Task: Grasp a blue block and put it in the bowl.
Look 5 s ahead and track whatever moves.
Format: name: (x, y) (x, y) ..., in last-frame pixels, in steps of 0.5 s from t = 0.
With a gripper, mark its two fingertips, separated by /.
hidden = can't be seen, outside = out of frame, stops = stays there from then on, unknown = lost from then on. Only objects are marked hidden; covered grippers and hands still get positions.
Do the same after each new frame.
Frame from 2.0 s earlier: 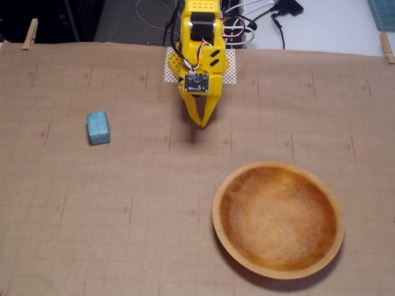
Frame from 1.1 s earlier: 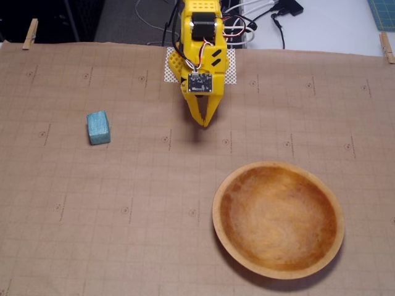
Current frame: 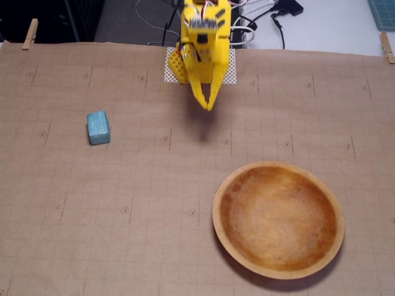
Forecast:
gripper: (207, 110)/(207, 110) (190, 96)/(190, 96) (147, 97)/(146, 97) (131, 95)/(111, 80) (133, 99)/(99, 74) (134, 124)/(100, 101) (129, 143)/(97, 118) (122, 156)/(87, 133) (117, 146)/(81, 123) (117, 139)/(77, 114) (116, 149)/(77, 124)

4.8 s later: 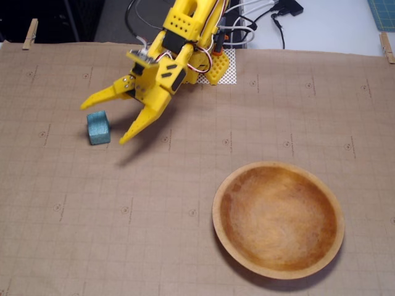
blue block: (99, 128) (99, 128) (99, 128) (99, 128) (98, 129) (98, 130) (99, 132) (99, 133) (98, 135) (98, 137) (99, 140)
gripper: (119, 142)/(79, 117) (117, 152)/(80, 128) (120, 136)/(89, 111) (120, 123)/(96, 95) (126, 147)/(99, 119) (120, 143)/(96, 114) (123, 150)/(99, 121) (122, 148)/(99, 120) (119, 153)/(96, 124) (117, 157)/(95, 128) (119, 158)/(96, 129)

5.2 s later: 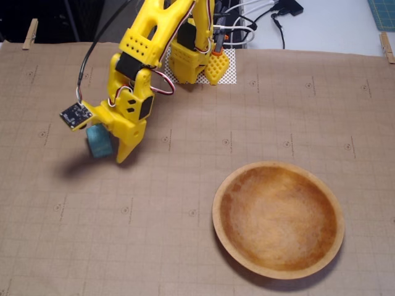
blue block: (99, 141) (98, 143) (97, 143) (97, 143) (99, 144) (100, 146) (102, 146) (110, 143) (125, 138) (204, 139) (267, 138)
gripper: (118, 160)/(95, 132) (113, 164)/(87, 136) (108, 160)/(85, 131) (101, 157)/(80, 128) (100, 160)/(87, 141) (100, 160)/(88, 144) (104, 161)/(93, 148) (105, 156)/(93, 144) (130, 149)/(110, 141) (218, 151)/(193, 152) (291, 139)/(269, 147)

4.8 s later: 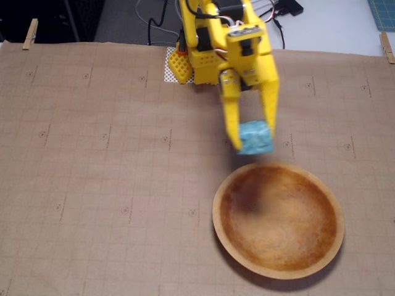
blue block: (255, 138) (285, 138) (278, 149) (273, 163) (271, 188) (272, 214) (276, 228) (267, 233) stops
gripper: (274, 142)/(250, 149) (297, 143)/(276, 151) (288, 153)/(269, 161) (283, 169)/(262, 175) (283, 196)/(261, 201) (284, 224)/(263, 229) (288, 235)/(267, 241) (285, 231)/(236, 244) (289, 215)/(236, 230) (295, 164)/(241, 181) (253, 144)/(208, 151)

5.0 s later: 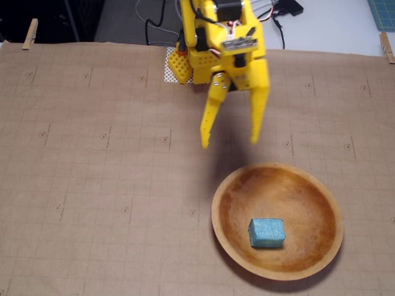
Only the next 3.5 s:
gripper: (253, 144)/(208, 151) (207, 149)/(206, 149) (205, 148)/(205, 148) (198, 145)/(198, 145) (198, 143)/(198, 143) (199, 133)/(199, 133) (199, 126)/(199, 126) (199, 126)/(199, 126)

